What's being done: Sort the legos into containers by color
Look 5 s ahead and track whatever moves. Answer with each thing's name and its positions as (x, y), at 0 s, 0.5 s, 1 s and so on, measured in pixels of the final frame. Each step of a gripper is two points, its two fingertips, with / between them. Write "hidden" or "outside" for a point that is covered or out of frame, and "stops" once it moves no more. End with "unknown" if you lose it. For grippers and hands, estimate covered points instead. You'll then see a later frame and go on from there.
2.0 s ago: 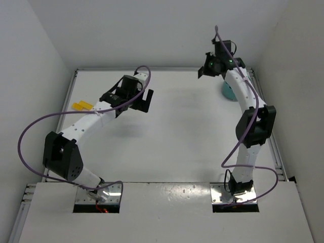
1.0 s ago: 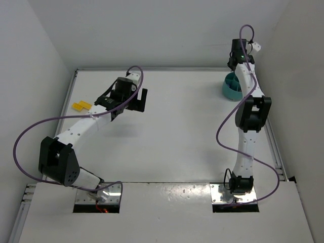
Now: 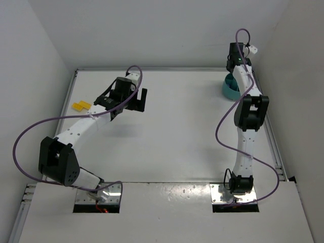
short yellow lego brick: (77, 107) (77, 107) (77, 107) (77, 107) (77, 107) (79, 106) (93, 108) (137, 119) (148, 127) stops
long yellow lego brick: (86, 105) (86, 105) (86, 105) (86, 105) (86, 105) (87, 106) (90, 103) (100, 97) stops
robot's left gripper: (126, 100)/(143, 104) (126, 100)/(143, 104) (97, 92)/(116, 92) (70, 107)/(86, 102) (74, 103)/(89, 98) (76, 105)/(90, 99) (90, 106)/(104, 103) (144, 119)/(156, 124) (153, 108)/(161, 117) (116, 96)/(123, 95) (106, 98)/(111, 94)
robot's right gripper: (236, 71)/(236, 71) (234, 69)/(236, 72) (213, 60)/(225, 64) (201, 92)/(212, 94) (198, 93)/(209, 95) (197, 94)/(208, 96) (197, 95)/(207, 97) (195, 96)/(204, 98) (187, 110)/(193, 108) (173, 121)/(170, 109) (154, 129)/(146, 120)

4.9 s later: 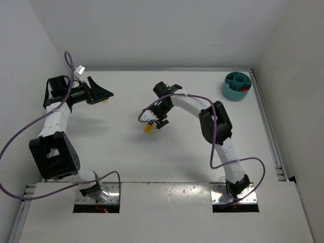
short yellow lego brick: (148, 127) (149, 130) (151, 131) (180, 100) (220, 77) (232, 73) (240, 73) (240, 75) (240, 76) hidden hidden
robot's left gripper: (107, 97)/(112, 94) (102, 100)/(105, 96) (102, 104)/(105, 100) (110, 105)/(116, 105) (116, 103)/(124, 105) (117, 102)/(125, 103) (118, 104)/(125, 104) (117, 104)/(125, 104) (117, 104)/(125, 104) (109, 98)/(119, 97) (92, 89)/(105, 90)
robot's right gripper: (157, 128)/(149, 119) (153, 135)/(145, 129) (155, 135)/(151, 132) (175, 95)/(178, 92) (219, 67)/(224, 67) (236, 61)/(240, 62) (243, 64)/(247, 66) (243, 67)/(247, 69) (242, 67)/(246, 69) (234, 67)/(241, 69) (218, 78)/(224, 78)

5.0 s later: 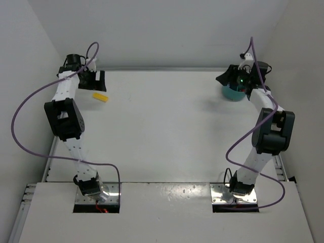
long yellow lego brick: (100, 97) (100, 97) (100, 97) (99, 96) (102, 105) (115, 120) (117, 122) (118, 122) (126, 119) (146, 118) (154, 122)
robot's left gripper: (92, 89)/(105, 90) (97, 86)/(106, 95) (98, 89)/(107, 97) (95, 88)/(106, 95) (102, 101)/(109, 103) (115, 112)/(123, 115) (110, 121)/(121, 125) (110, 125)/(119, 129) (116, 124)/(120, 126) (142, 120)/(145, 124) (148, 123)/(151, 127)
robot's right gripper: (218, 78)/(224, 78) (215, 86)/(220, 85) (214, 87)/(220, 86) (214, 88)/(220, 87) (214, 88)/(220, 87) (213, 87)/(219, 87) (211, 88)/(217, 88) (208, 88)/(214, 88) (200, 91)/(207, 91) (183, 103)/(187, 107) (166, 114)/(169, 117)

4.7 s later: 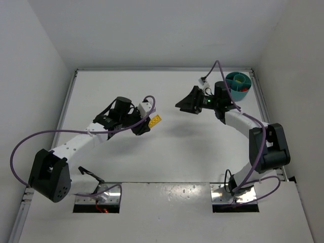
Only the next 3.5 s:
long yellow lego brick: (153, 122) (155, 121) (156, 120) (185, 100) (232, 70) (244, 69) (242, 76) (240, 78)
robot's left gripper: (147, 124)/(150, 129) (149, 123)/(151, 128) (149, 124)/(151, 128) (144, 113)/(154, 126) (133, 100)/(146, 110) (130, 101)/(143, 110) (130, 102)/(143, 110) (122, 99)/(136, 106)
robot's right gripper: (176, 106)/(180, 109) (159, 119)/(163, 122) (158, 119)/(158, 119) (174, 99)/(175, 99) (242, 60)/(243, 60) (247, 66)/(249, 66) (242, 74)/(247, 73) (231, 67)/(244, 64)

